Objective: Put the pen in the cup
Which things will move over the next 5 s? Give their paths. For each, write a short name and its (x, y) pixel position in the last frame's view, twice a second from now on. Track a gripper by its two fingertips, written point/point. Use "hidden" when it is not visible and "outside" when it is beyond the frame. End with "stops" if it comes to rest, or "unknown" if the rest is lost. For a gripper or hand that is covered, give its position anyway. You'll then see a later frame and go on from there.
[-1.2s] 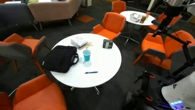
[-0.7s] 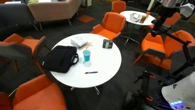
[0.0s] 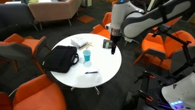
blue pen: (91, 72) (91, 72) (91, 72) (91, 72) (91, 72) (90, 70) (93, 61) (97, 51) (100, 46) (101, 46) hidden
gripper: (113, 46)/(113, 53) (102, 56)/(103, 63) (97, 63)/(99, 70) (95, 66)/(96, 73) (94, 70)/(94, 74) (93, 71)/(93, 71) (96, 62)/(96, 63) (99, 50)/(100, 51) (103, 45)/(103, 45) (102, 44)/(102, 44) (98, 45)/(98, 45)

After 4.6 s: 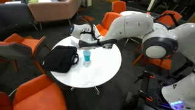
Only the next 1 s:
gripper: (101, 44)/(101, 44) (97, 45)/(97, 45) (94, 45)/(94, 45)

